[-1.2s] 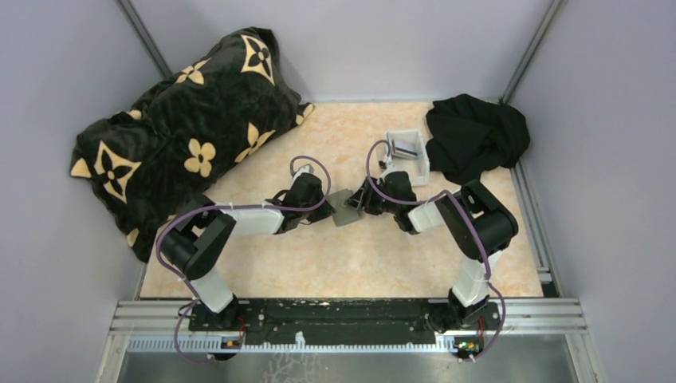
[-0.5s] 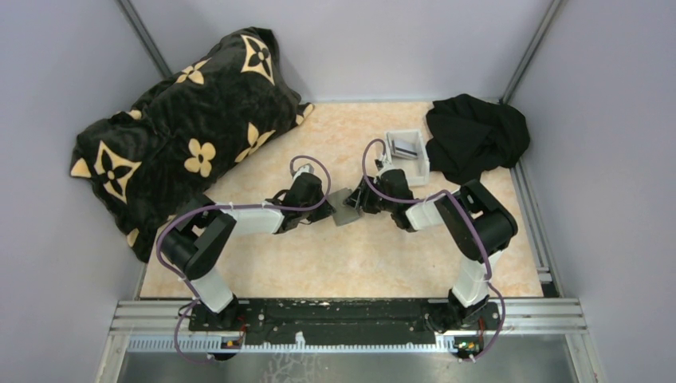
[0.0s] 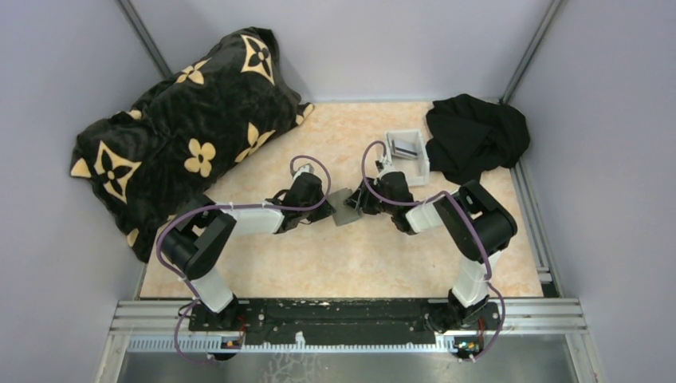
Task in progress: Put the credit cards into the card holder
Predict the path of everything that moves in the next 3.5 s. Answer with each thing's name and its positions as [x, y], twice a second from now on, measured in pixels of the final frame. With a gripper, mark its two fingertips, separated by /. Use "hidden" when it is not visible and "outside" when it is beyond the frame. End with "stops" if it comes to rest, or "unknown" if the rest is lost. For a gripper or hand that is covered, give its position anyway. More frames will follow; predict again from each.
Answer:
robot's left gripper: [332, 213]/[332, 213] [332, 213]/[332, 213] [332, 213]/[332, 213] [332, 213]/[332, 213] [332, 212]/[332, 212] [332, 212]/[332, 212] [318, 215]/[326, 212] [303, 207]/[318, 202]
robot's right gripper: [345, 204]/[352, 205] [345, 204]/[352, 205] [346, 205]/[352, 205] [346, 205]/[352, 206] [347, 206]/[353, 207] [348, 208]/[354, 209] [342, 219]/[352, 219] [357, 224]/[375, 224]

